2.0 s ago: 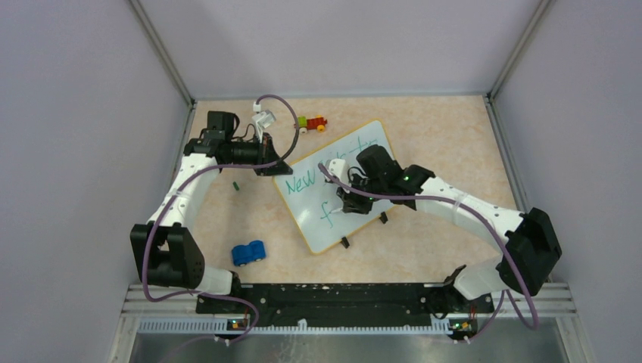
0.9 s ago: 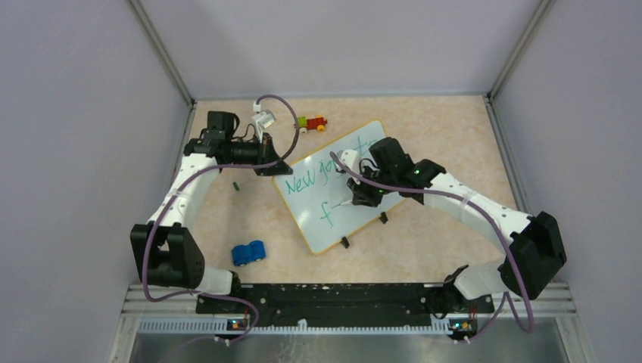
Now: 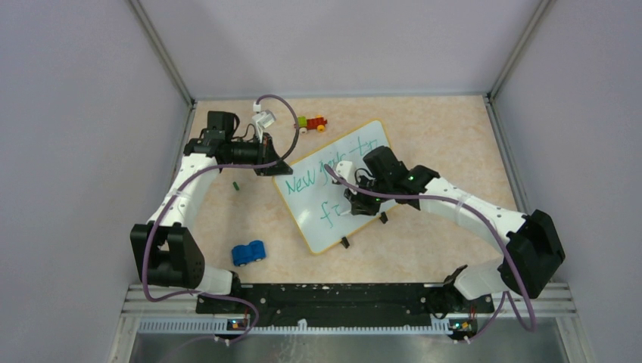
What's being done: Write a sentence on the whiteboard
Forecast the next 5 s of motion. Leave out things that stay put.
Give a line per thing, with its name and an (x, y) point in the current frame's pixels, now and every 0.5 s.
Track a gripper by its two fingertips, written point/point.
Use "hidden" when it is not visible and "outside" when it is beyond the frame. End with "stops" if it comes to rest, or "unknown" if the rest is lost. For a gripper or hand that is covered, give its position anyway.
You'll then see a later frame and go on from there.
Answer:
white marker pen: (356, 210) (355, 200) (353, 196) (354, 197) (361, 199) (358, 199) (360, 208) (359, 204) (360, 199) (363, 202) (365, 202)
robot's right gripper: (352, 210)/(353, 210) (351, 197)/(351, 197) (349, 196)/(350, 196) (350, 197)/(350, 196) (357, 198)/(358, 197) (356, 199)/(356, 198) (358, 211)/(358, 210) (356, 207)/(357, 206) (357, 199)/(357, 198) (360, 203)/(360, 202) (362, 203)/(363, 202)

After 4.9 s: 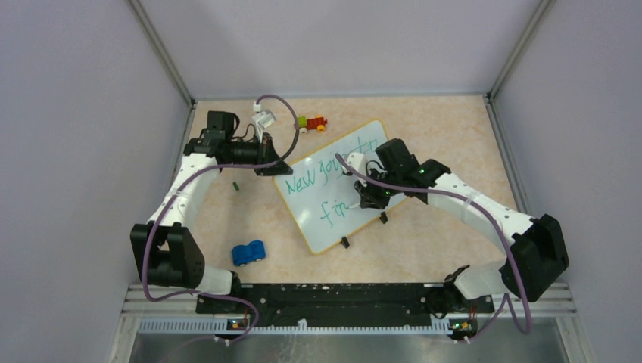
white marker pen: (364, 204) (367, 198) (366, 196) (367, 200) (368, 203) (369, 188) (369, 187) (370, 197) stops
robot's right gripper: (362, 203)/(362, 203) (366, 198)/(366, 197) (363, 196)/(364, 196) (362, 202)/(362, 201) (364, 204)/(365, 203) (366, 187)/(366, 186) (365, 183)/(365, 183) (367, 198)/(367, 197) (371, 202)/(371, 201) (371, 195)/(371, 194) (371, 196)/(371, 195)

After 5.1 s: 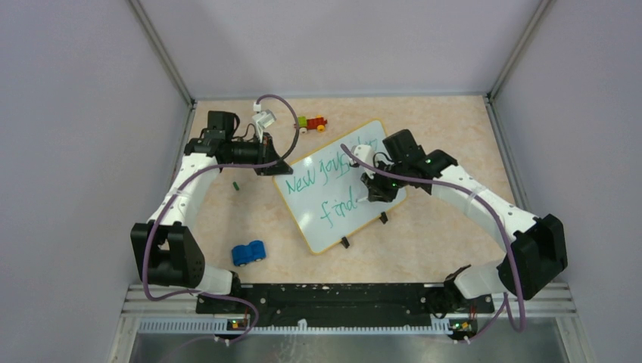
white marker pen: (373, 196) (365, 190) (364, 176) (360, 180) (359, 181) (359, 181) (357, 175) (353, 162) (348, 162) (344, 164) (339, 167)
green marker cap: (236, 185) (236, 185) (236, 185) (236, 185) (236, 185) (236, 185) hidden (266, 117) (296, 162) (299, 172) (299, 169)
robot's left gripper: (292, 170)/(293, 170) (278, 145)/(289, 156) (224, 150)/(241, 158) (228, 177)/(241, 184) (229, 182)/(238, 186) (235, 186)/(238, 187) (235, 139)/(235, 139) (266, 116)/(267, 116) (295, 164)/(295, 164) stops
robot's right gripper: (370, 197)/(370, 196) (362, 190)/(362, 189) (364, 176)/(364, 175) (360, 180)/(361, 179) (360, 182)/(360, 181) (360, 182)/(360, 181) (359, 176)/(359, 175) (353, 163)/(353, 162) (349, 162)/(349, 161) (343, 165)/(343, 165) (339, 168)/(339, 167)

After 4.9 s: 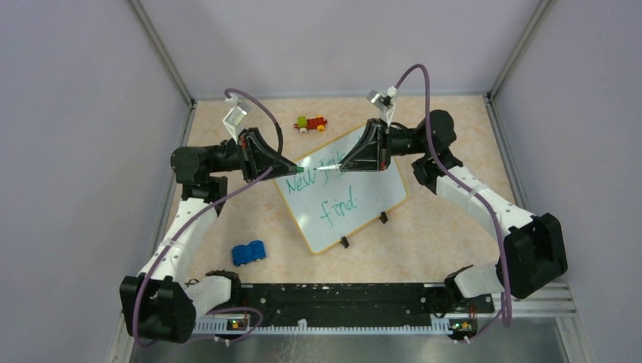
white marker pen: (339, 166) (335, 168) (332, 169) (332, 170) (331, 171) (331, 171) (331, 171) (329, 168) (326, 161) stops
robot's left gripper: (296, 168)/(296, 169) (298, 167)/(298, 168) (300, 169)/(300, 169) (301, 170)/(301, 170) (301, 171)/(301, 172) (301, 172)/(301, 172) (301, 172)/(301, 173) (302, 170)/(302, 170) (304, 162)/(304, 162) stops
robot's right gripper: (339, 167)/(339, 167) (337, 168)/(336, 168) (334, 170)/(333, 170) (333, 171)/(333, 170) (333, 172)/(333, 172) (333, 173)/(333, 172) (333, 173)/(333, 172) (332, 169)/(332, 169) (324, 162)/(324, 162) (318, 159)/(318, 159) (317, 162)/(317, 161)

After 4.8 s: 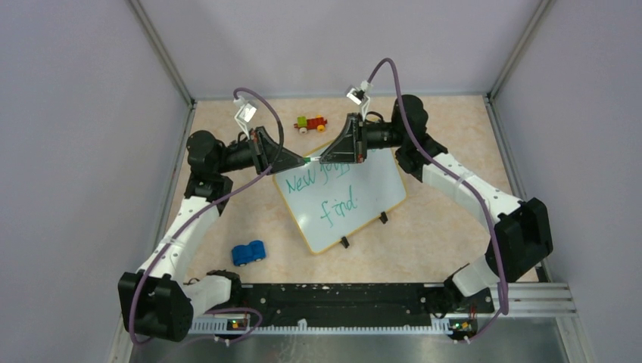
white marker pen: (325, 158) (324, 159) (324, 159) (350, 148) (416, 121) (462, 149) (457, 175) (453, 183) (448, 190) stops
green marker cap: (306, 159) (305, 161) (306, 161) (332, 147) (399, 113) (448, 142) (443, 170) (443, 174) stops
robot's left gripper: (306, 161)/(306, 161) (306, 162)/(306, 163) (304, 164)/(304, 164) (299, 147)/(305, 157) (283, 131)/(293, 142) (270, 133)/(287, 139) (264, 138)/(283, 143) (261, 138)/(281, 143) (258, 141)/(278, 144) (223, 114)/(249, 119) unknown
robot's right gripper: (318, 161)/(317, 161) (317, 162)/(317, 161) (317, 163)/(317, 162) (332, 148)/(332, 148) (411, 119)/(412, 119) (456, 154)/(457, 154) (452, 176)/(453, 176) (450, 186)/(454, 187) (445, 187)/(458, 189) (456, 128)/(476, 126) unknown

